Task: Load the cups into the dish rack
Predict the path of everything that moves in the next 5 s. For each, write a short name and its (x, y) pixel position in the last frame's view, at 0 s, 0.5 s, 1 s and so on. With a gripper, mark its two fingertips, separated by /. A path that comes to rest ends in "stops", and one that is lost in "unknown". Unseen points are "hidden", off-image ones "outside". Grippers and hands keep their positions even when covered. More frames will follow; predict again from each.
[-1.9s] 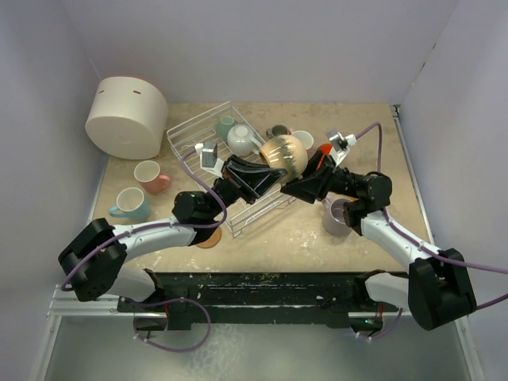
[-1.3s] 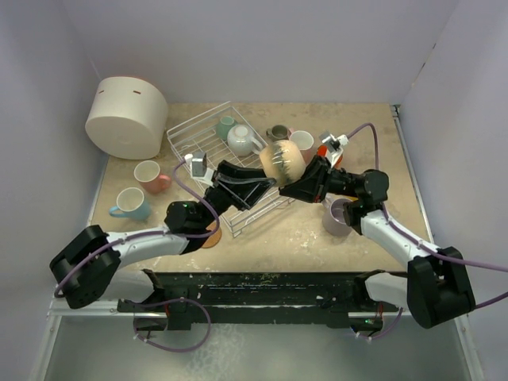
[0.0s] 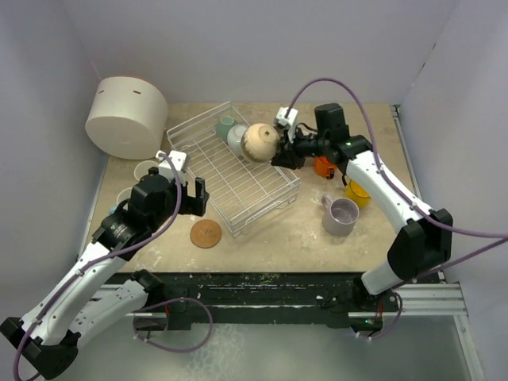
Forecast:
round beige mug: (261, 143) (250, 154) (243, 161) (245, 163) (246, 162) (248, 163) (248, 163) (249, 163) (252, 163) (255, 162) (259, 160)
robot's right gripper: (273, 162)/(274, 158) (267, 167)/(269, 164) (261, 176)/(262, 173) (264, 177)/(265, 174) (265, 175)/(267, 172) (265, 175)/(269, 167) (260, 162)/(266, 151) (239, 166)/(239, 165) (232, 180)/(232, 180) (242, 173)/(242, 173) (242, 170)/(243, 169)

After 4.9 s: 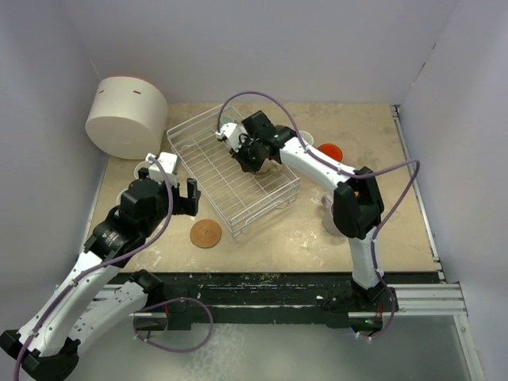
robot's left gripper: (169, 184)/(199, 192) (171, 183)/(200, 192) (189, 190)/(215, 198) (194, 179)/(220, 185) (170, 163)/(184, 162) (148, 161)/(159, 156) (143, 167)/(151, 161) (151, 169)/(159, 163) (154, 169)/(159, 166) (153, 166)/(154, 166) (152, 166)/(153, 165)
robot's right gripper: (244, 170)/(244, 170) (249, 171)/(250, 166) (296, 170)/(299, 159) stops

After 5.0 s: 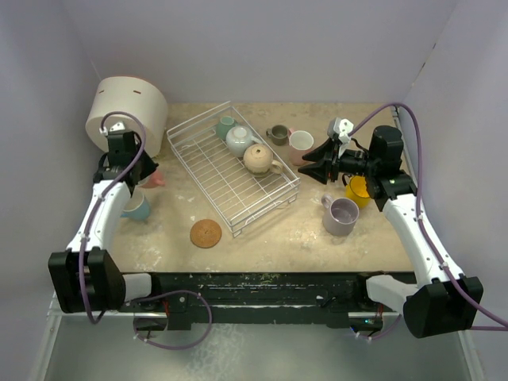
coral pink mug: (147, 174) (156, 173) (175, 170) (198, 164) (227, 154) (251, 139) (273, 137) (288, 143) (292, 146) (294, 147) (294, 150)
robot's left gripper: (152, 166)/(153, 165) (159, 166)/(160, 166) (176, 171)/(177, 170) (194, 164)/(194, 164) (228, 156)/(228, 157) (249, 138)/(249, 138) (273, 142)/(273, 142) (285, 148)/(286, 148) (290, 152)/(291, 152) (290, 152)/(291, 153) (291, 158)/(292, 158)
robot's right gripper: (298, 168)/(302, 157) (297, 173)/(300, 162) (294, 178)/(296, 166) (293, 182)/(294, 168) (286, 187)/(286, 172) (281, 186)/(282, 171) (284, 176)/(284, 166) (286, 174)/(285, 167) stops

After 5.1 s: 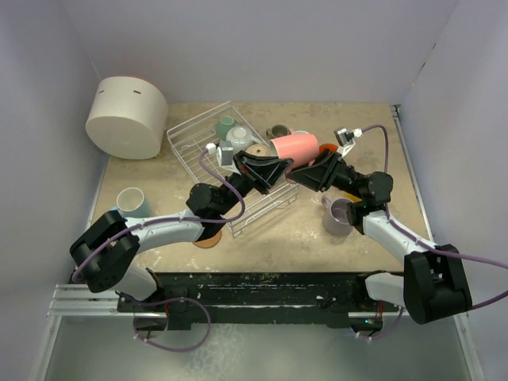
coral pink mug: (294, 151) (295, 152) (293, 156) (291, 159) (286, 158) (282, 153) (275, 163) (268, 174) (264, 181) (263, 183) (265, 187)
robot's left gripper: (291, 158)/(292, 158) (290, 162)/(291, 162) (277, 165)/(285, 176) (252, 170)/(268, 186) (222, 161)/(244, 172) (192, 176)/(218, 190) (175, 183)/(204, 194) stops
robot's right gripper: (287, 173)/(286, 170) (287, 174)/(286, 173) (286, 175)/(285, 175) (286, 179)/(286, 178) (285, 179)/(286, 177) (287, 161)/(287, 159) (277, 174)/(276, 172) (278, 180)/(278, 178) (277, 183)/(276, 181) (276, 185)/(276, 183) (279, 186)/(278, 175)

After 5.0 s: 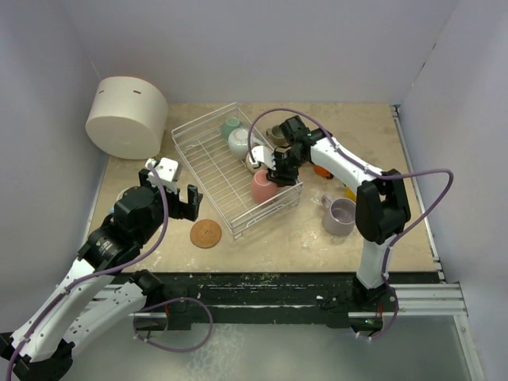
coral pink mug: (265, 187) (267, 187) (268, 189) (270, 189) (275, 188) (278, 185) stops
robot's right gripper: (279, 186)/(278, 174) (283, 184)/(281, 166) (257, 193)/(253, 172) (253, 190)/(252, 177) (259, 186)/(260, 175) (267, 178)/(269, 166) (267, 176)/(271, 160) (273, 183)/(275, 167) (310, 162)/(325, 145) (317, 129)/(339, 118) (308, 126)/(327, 114)

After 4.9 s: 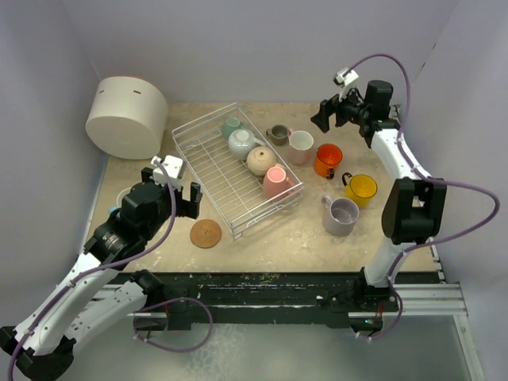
pale pink faceted mug: (300, 147) (300, 147) (300, 147) (302, 148) (305, 146) (306, 135) (304, 125) (293, 161) (290, 171) (290, 172) (288, 174)
robot's left gripper: (171, 183)/(201, 193) (171, 183)/(201, 193) (172, 183)/(201, 193) (171, 184)/(201, 194) (171, 184)/(201, 195) (171, 184)/(201, 195) (172, 182)/(202, 195) (204, 191)/(221, 208) (227, 181)/(235, 196) (246, 166)/(253, 176) (263, 145)/(270, 154)
robot's right gripper: (311, 120)/(330, 105) (308, 136)/(320, 130) (307, 140)/(313, 136) (309, 140)/(310, 139) (315, 137)/(316, 137) (319, 126)/(319, 126) (315, 117)/(315, 117) (301, 143)/(302, 142) (299, 155)/(299, 155) (298, 158)/(298, 157) (294, 160)/(294, 160)

